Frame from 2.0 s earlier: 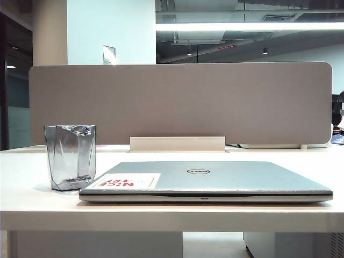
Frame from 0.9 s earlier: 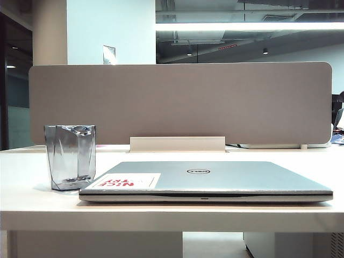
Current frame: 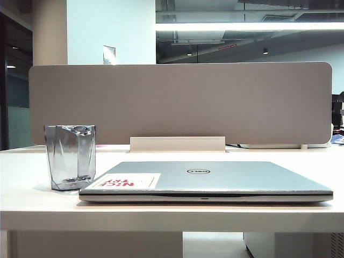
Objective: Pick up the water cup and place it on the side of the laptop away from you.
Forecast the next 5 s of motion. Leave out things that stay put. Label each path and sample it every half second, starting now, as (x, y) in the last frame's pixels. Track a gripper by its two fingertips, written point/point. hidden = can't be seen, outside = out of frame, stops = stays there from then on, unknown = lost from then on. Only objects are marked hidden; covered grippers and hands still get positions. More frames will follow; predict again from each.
robot's right gripper: outside (310, 57)/(310, 57) (240, 78)/(240, 78) (188, 100)/(193, 106) (141, 121)/(154, 134) (109, 129)/(121, 140) (88, 133)/(99, 144) (73, 146)/(87, 153) (62, 152)/(77, 158) (65, 156)/(82, 159) (74, 158)/(90, 160)

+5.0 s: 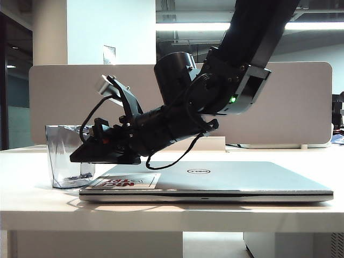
clear water cup with handle: (71, 156) (74, 155) (78, 154) (75, 155) (71, 156) (68, 156) (81, 106) (148, 97) (178, 110) (190, 130) (193, 137)
robot's right gripper: (74, 158)/(89, 160) (84, 159)/(100, 159) (104, 144)/(120, 143) (112, 142)/(119, 141) (102, 142)/(108, 142) (99, 140)/(100, 140) (105, 93)/(107, 93) (166, 85)/(167, 85) (210, 98)/(211, 98) (209, 121)/(210, 121) (211, 131)/(212, 131)

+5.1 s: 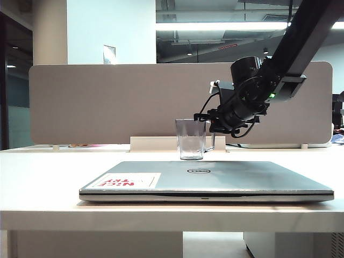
clear water cup with handle: (193, 139) (197, 141) (198, 141) stops
robot's right gripper: (212, 130)/(213, 130) (215, 132)/(216, 132) (215, 132)/(217, 132) (214, 132)/(218, 133) (213, 134)/(220, 135) (215, 140)/(222, 141) (229, 132)/(229, 132) (246, 98)/(247, 98) (273, 70)/(273, 70) (320, 56)/(320, 56) outside

